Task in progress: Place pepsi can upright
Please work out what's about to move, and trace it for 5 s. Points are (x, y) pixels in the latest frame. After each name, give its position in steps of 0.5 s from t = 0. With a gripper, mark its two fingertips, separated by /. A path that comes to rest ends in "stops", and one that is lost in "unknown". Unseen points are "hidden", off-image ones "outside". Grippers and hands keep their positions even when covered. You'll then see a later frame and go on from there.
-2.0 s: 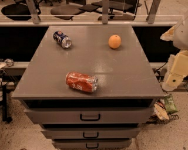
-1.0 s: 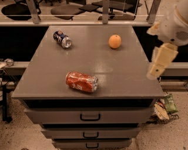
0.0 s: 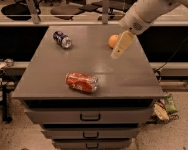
blue pepsi can: (62, 40) (62, 40) (62, 40) (62, 40) (62, 40) (62, 40) (62, 40) (61, 39) (62, 38) (63, 35) (64, 29)
robot gripper: (114, 57)/(120, 23) (95, 52)/(103, 22) (76, 47)/(86, 21) (62, 44)/(74, 21) (57, 44)/(70, 23) (51, 43)/(67, 24) (50, 45)/(68, 28) (53, 46)/(67, 32) (56, 44)/(65, 33) (59, 41)/(65, 31) (60, 35)/(65, 25)

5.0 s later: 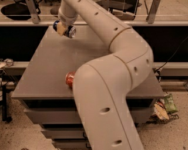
blue pepsi can: (64, 29) (67, 24) (69, 21) (71, 22) (72, 25) (78, 30) (83, 35) (89, 41) (94, 47) (98, 52) (101, 55)
robot gripper: (60, 35)/(65, 25) (61, 30)/(67, 21) (63, 26)/(69, 18) (65, 26)/(70, 18) (65, 29)/(71, 21) (71, 34)/(76, 26) (76, 39)/(81, 31) (83, 45)/(87, 36) (88, 51)/(93, 42) (93, 57)/(97, 48) (96, 60)/(100, 52)

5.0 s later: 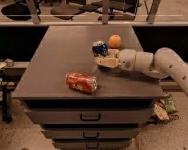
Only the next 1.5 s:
robot gripper: (96, 60)/(100, 52) (101, 67)/(109, 51) (111, 68)/(122, 46) (120, 66)/(132, 42)

